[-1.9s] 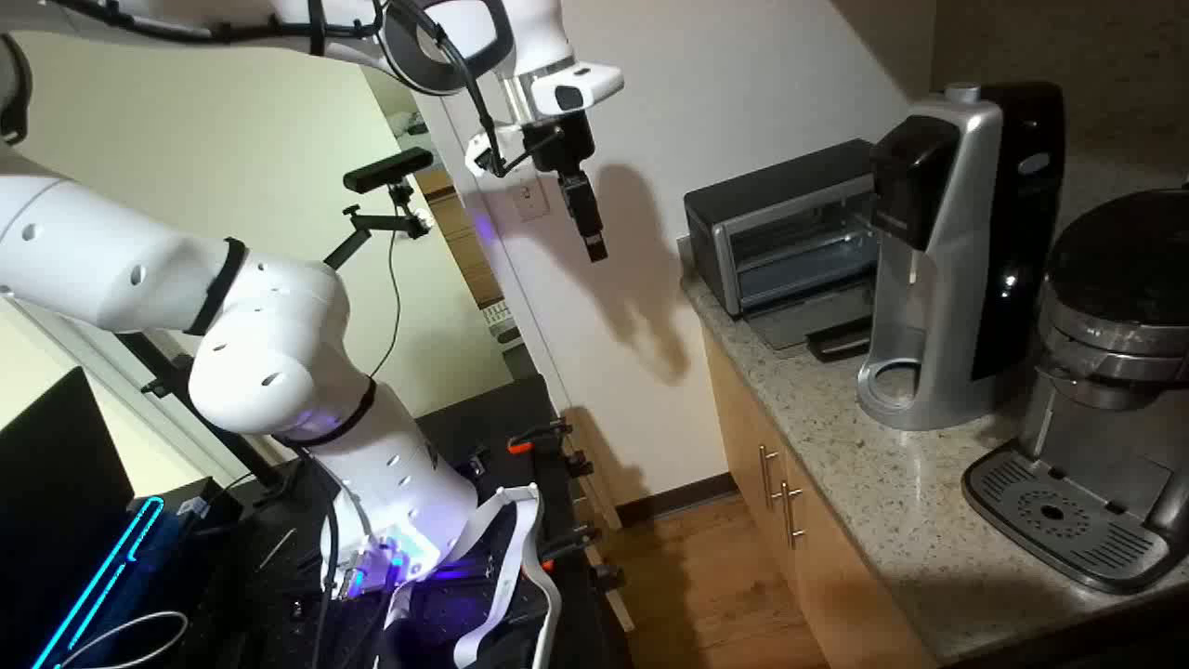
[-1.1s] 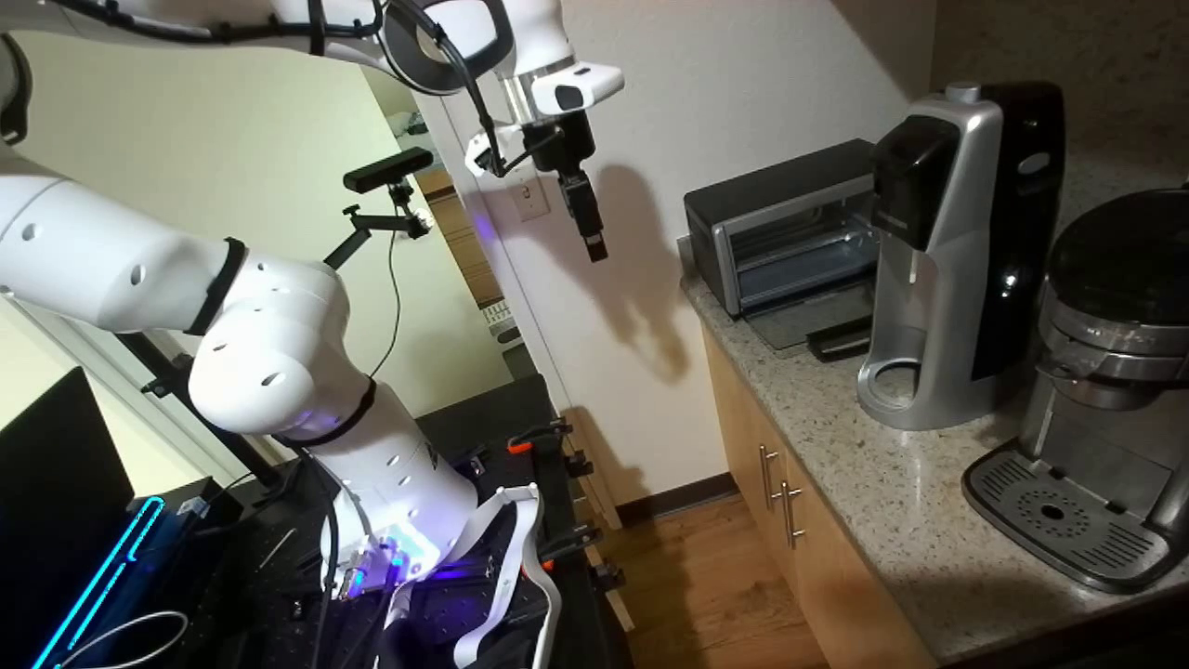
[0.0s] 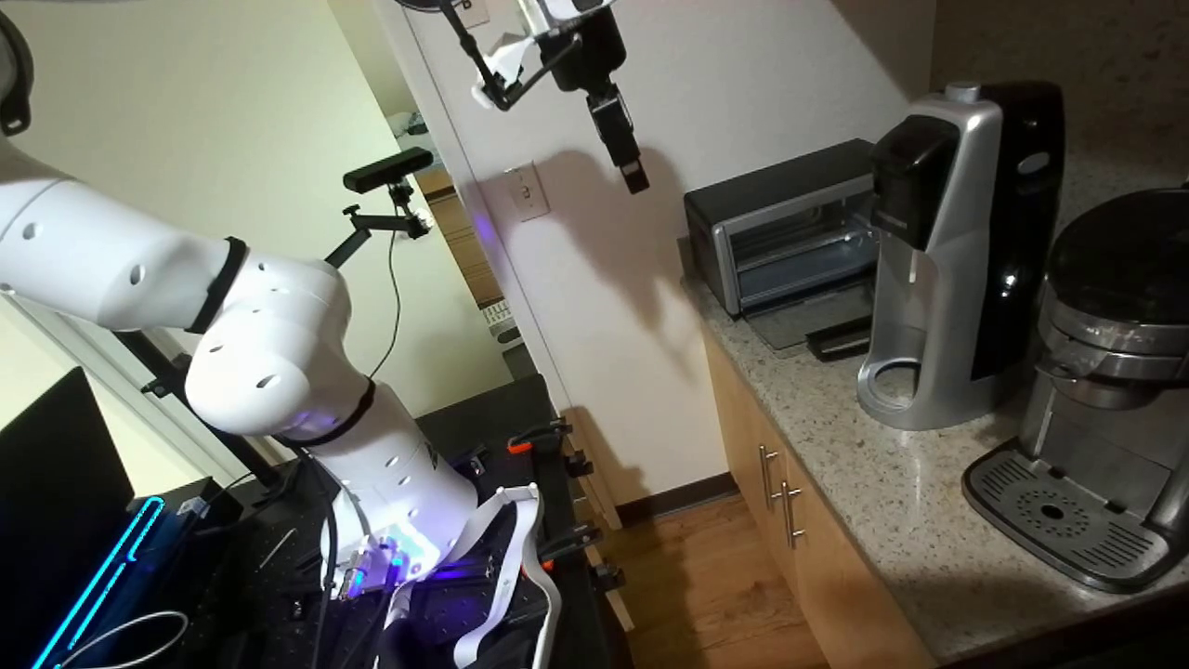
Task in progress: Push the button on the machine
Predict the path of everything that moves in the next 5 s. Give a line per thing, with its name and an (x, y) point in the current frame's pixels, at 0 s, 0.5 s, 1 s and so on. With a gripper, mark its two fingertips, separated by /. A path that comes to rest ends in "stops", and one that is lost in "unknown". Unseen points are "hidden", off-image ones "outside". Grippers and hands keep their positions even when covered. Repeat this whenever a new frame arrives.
gripper: (643, 187)/(630, 158) (667, 127)/(652, 101) (699, 64)/(683, 43) (718, 49)/(700, 29) (726, 55)/(707, 35) (759, 63)/(737, 42) (800, 35)/(772, 16) (858, 34)/(826, 14) (908, 17)/(873, 2) (917, 33)/(905, 27) (924, 60)/(923, 60)

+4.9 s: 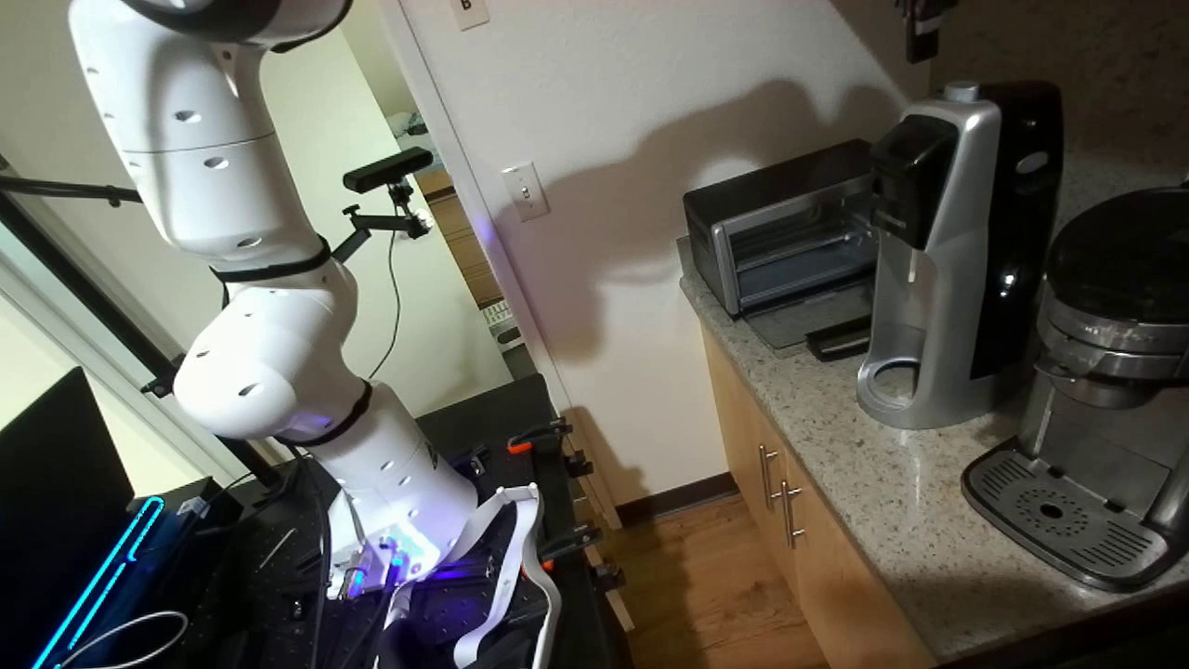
gripper: (924, 57)/(923, 57) (925, 58)/(925, 57) (937, 24)/(937, 24) (938, 15)/(937, 15) (937, 18)/(936, 18) (938, 28)/(937, 28) (944, 39)/(943, 38) (956, 50)/(955, 49) (972, 58)/(971, 57) (975, 70)/(974, 70) (972, 81)/(971, 81)

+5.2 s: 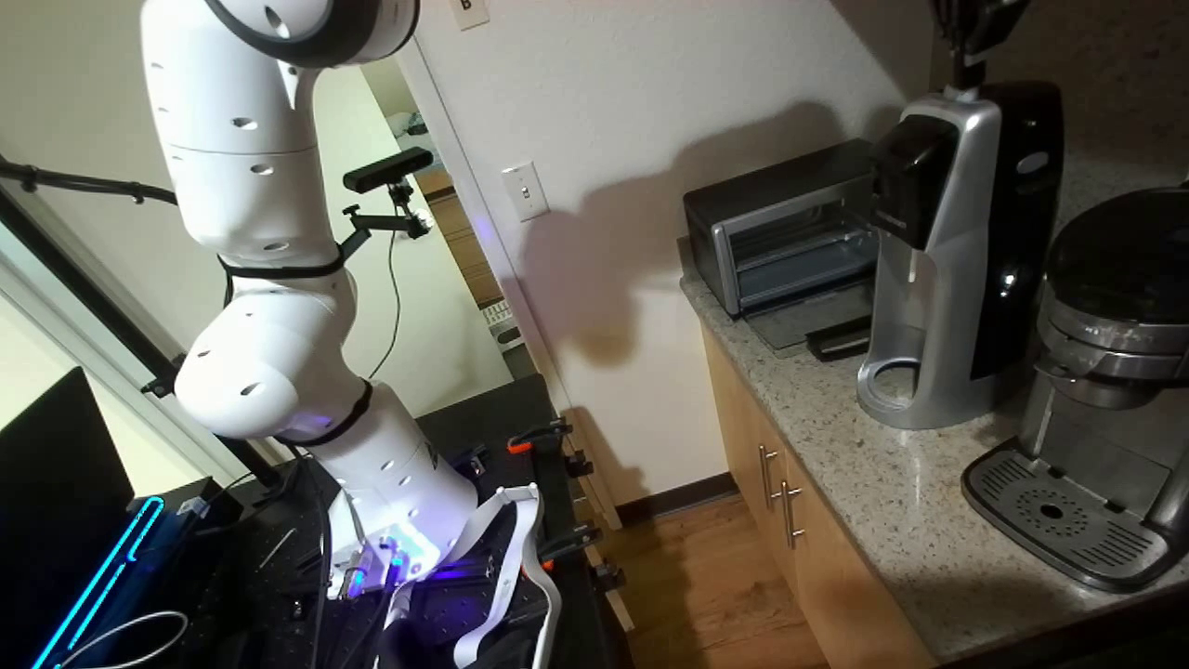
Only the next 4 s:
gripper: (971, 84)/(970, 84) (974, 84)/(973, 84) (975, 88)/(974, 88) (974, 90)/(973, 90) (974, 93)/(973, 93) (974, 93)/(973, 93) (979, 73)/(979, 73) (974, 20)/(973, 20) (969, 5)/outside

